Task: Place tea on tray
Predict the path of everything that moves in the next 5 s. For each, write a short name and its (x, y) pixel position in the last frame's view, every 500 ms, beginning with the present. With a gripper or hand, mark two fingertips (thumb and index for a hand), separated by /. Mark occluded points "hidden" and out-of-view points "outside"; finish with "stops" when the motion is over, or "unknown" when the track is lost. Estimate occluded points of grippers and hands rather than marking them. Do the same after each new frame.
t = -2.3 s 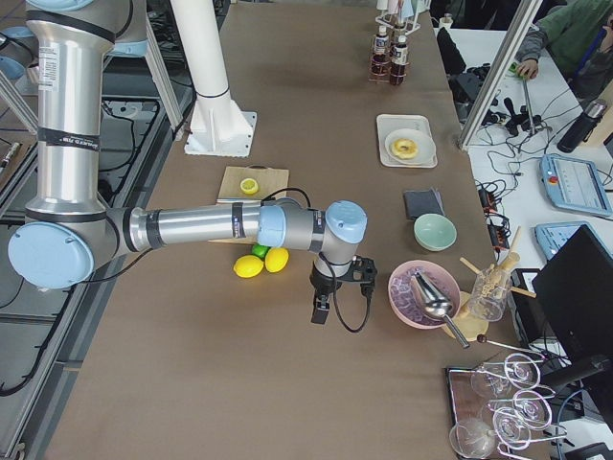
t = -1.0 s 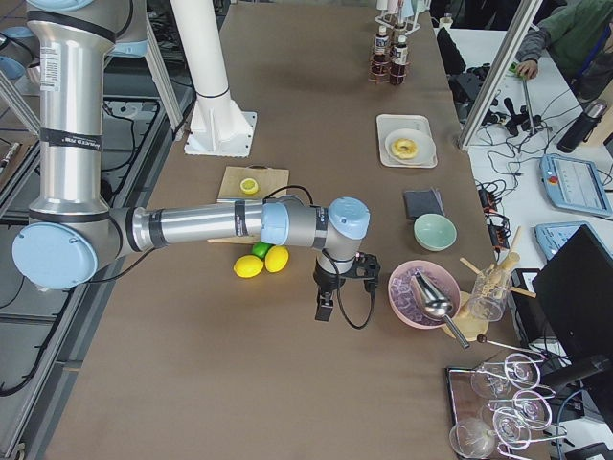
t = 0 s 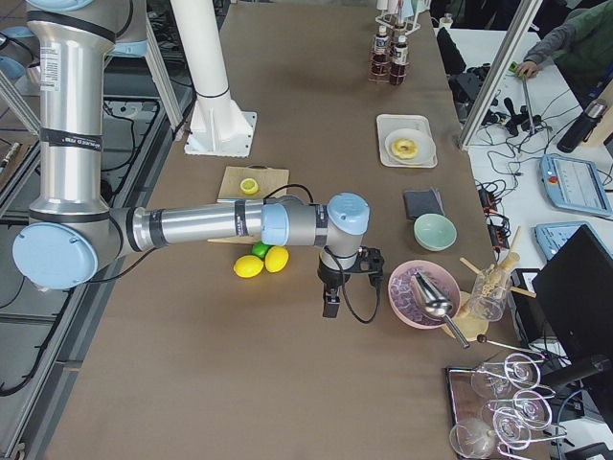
tea bottle with white cap: (380, 52) (380, 52) (380, 52) (380, 52) (380, 52) (380, 52) (380, 52) (380, 52) (382, 47) (384, 39) (384, 21)
robot's left gripper: outside outside outside/(366, 4) (377, 13)/(374, 21) (381, 18)/(378, 27) (381, 25)/(378, 34) (383, 27)/(380, 36) (383, 30)/(382, 37) (384, 31)/(383, 35) (387, 21)/(386, 24) outside
robot's right gripper: (327, 284)/(327, 315) (346, 269)/(355, 298) (358, 249)/(373, 275) (358, 246)/(374, 271) stops

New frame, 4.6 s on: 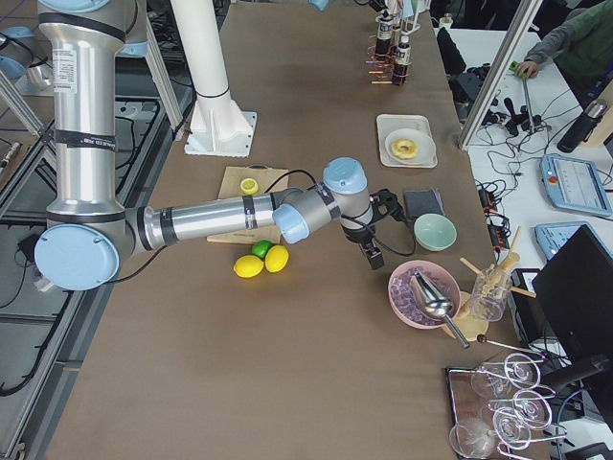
tea bottle with white cap: (384, 36) (384, 15) (372, 35) (356, 66) (345, 87) (343, 96) (340, 104) (342, 113) hidden hidden hidden
hand on the left: (533, 75)/(524, 78) (533, 75)/(524, 78) (533, 75)/(524, 78) (533, 75)/(524, 78) (533, 75)/(524, 78) (533, 75)/(524, 78) (533, 75)/(524, 78) (533, 75)/(524, 78) (545, 60)/(539, 64) (558, 45)/(555, 49) (570, 29)/(571, 34)
robot's left gripper: (388, 15)/(387, 18) outside (383, 7)/(382, 9) (369, 44)/(366, 47) (345, 78)/(343, 82) (342, 90)/(340, 94) (344, 90)/(342, 94) (345, 93)/(343, 98) (345, 93)/(342, 98) (345, 78)/(338, 90) (357, 54)/(351, 62)
robot's right gripper: (360, 242)/(376, 266) (360, 242)/(376, 266) (360, 234)/(377, 258) (369, 203)/(388, 225) (371, 179)/(390, 200) (370, 162)/(388, 181) (369, 160)/(388, 180) (369, 160)/(387, 180) (368, 160)/(387, 179) (371, 152)/(389, 171) (372, 118)/(388, 137)

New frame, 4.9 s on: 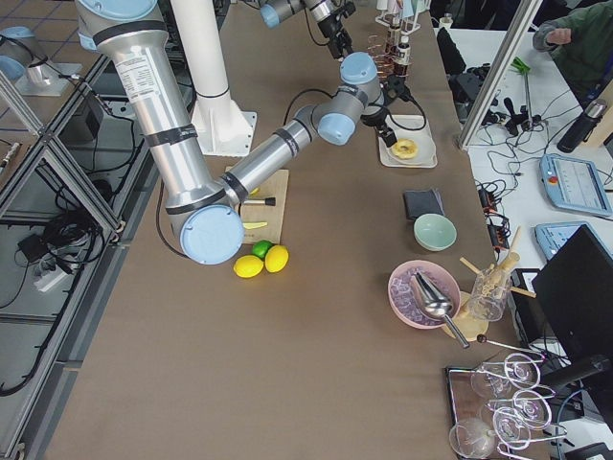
tea bottle with white cap: hidden hidden (342, 114) (342, 114) (342, 114) (342, 114) (342, 113) (342, 112) (349, 109) (367, 102) (381, 100)
hand on the left: (569, 32)/(569, 37) (576, 19)/(580, 20) (584, 6)/(591, 3) (583, 11)/(588, 12) (580, 20)/(583, 26) (578, 27)/(578, 39) (581, 20)/(587, 32) (584, 13)/(595, 25) (587, 8)/(601, 19) (590, 6)/(603, 11) (592, 4)/(604, 7)
robot's left gripper: (354, 59)/(348, 68) (363, 31)/(358, 40) (360, 10)/(353, 21) (354, 10)/(347, 19) (350, 11)/(345, 18) (350, 7)/(347, 15) (350, 7)/(348, 15) (351, 6)/(349, 14) (351, 6)/(349, 14) (348, 7)/(346, 15) (343, 4)/(343, 11)
robot's right gripper: (373, 126)/(390, 144) (360, 87)/(373, 105) (342, 76)/(354, 91) (336, 79)/(347, 93) (338, 81)/(348, 94) (344, 81)/(353, 94) (347, 86)/(355, 98) (349, 89)/(353, 95) (353, 84)/(356, 89) (373, 76)/(377, 82) (396, 71)/(399, 76)

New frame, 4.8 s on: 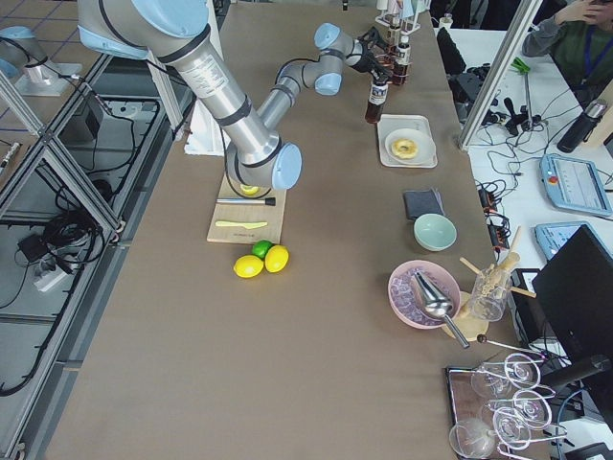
tea bottle with white cap: (376, 99) (387, 101) (397, 103) (404, 105) stops
robot's right gripper: (386, 74)/(389, 79) (405, 70)/(408, 75) (415, 76)/(418, 81) (416, 81)/(418, 86) (414, 80)/(418, 87) (411, 69)/(419, 84) (400, 81)/(404, 101) (384, 126)/(382, 147) (361, 203)/(363, 227) (334, 286)/(337, 317) (326, 300)/(326, 333)

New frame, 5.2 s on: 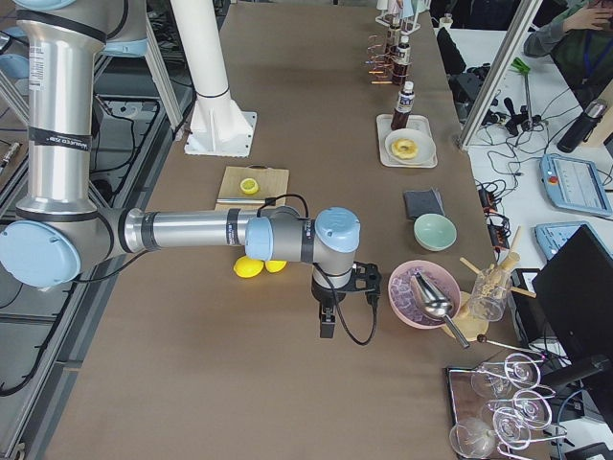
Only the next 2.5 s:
hand on the left: (596, 6)/(610, 10) (581, 35)/(583, 43) (555, 50)/(550, 57) (531, 57)/(523, 62) (527, 61)/(521, 66) (524, 65)/(520, 70)

